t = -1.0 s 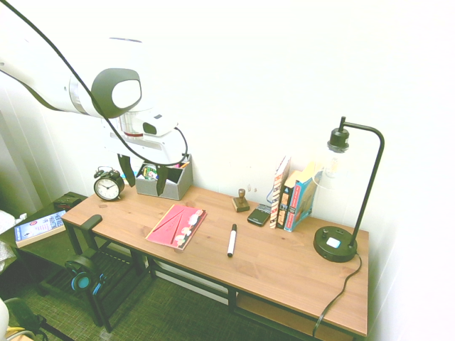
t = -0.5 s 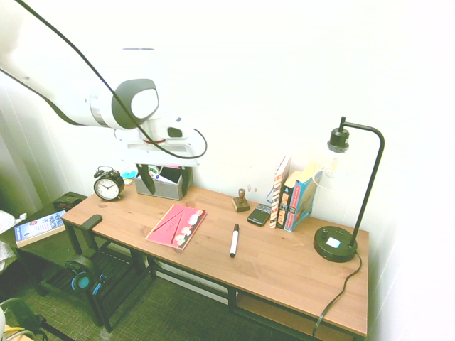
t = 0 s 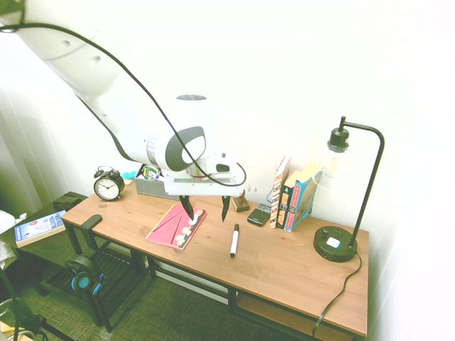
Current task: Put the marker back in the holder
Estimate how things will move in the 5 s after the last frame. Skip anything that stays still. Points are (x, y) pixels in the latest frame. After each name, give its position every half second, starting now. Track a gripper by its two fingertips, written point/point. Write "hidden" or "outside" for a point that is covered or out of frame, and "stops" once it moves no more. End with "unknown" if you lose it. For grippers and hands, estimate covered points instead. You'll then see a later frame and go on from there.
white marker with black cap: (235, 240) (234, 240) (234, 240) (233, 240) (232, 240) (193, 191) (143, 162) (148, 157) (155, 163) (159, 168) (161, 169)
gripper: (224, 219)/(196, 218) (243, 238)/(217, 238) (242, 241)/(220, 240) (238, 244)/(229, 243) (234, 242)/(231, 241) (196, 193)/(194, 192) (136, 165)/(134, 164) (147, 155)/(147, 154) (154, 163)/(154, 162) (157, 167)/(157, 166) (158, 174)/(159, 167)

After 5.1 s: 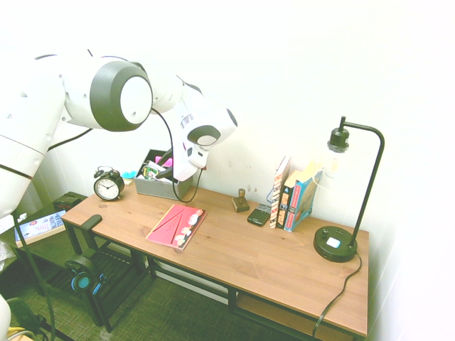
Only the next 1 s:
gripper: (159, 176)/(160, 167) (163, 180)/(163, 165) (154, 174)/(143, 160)

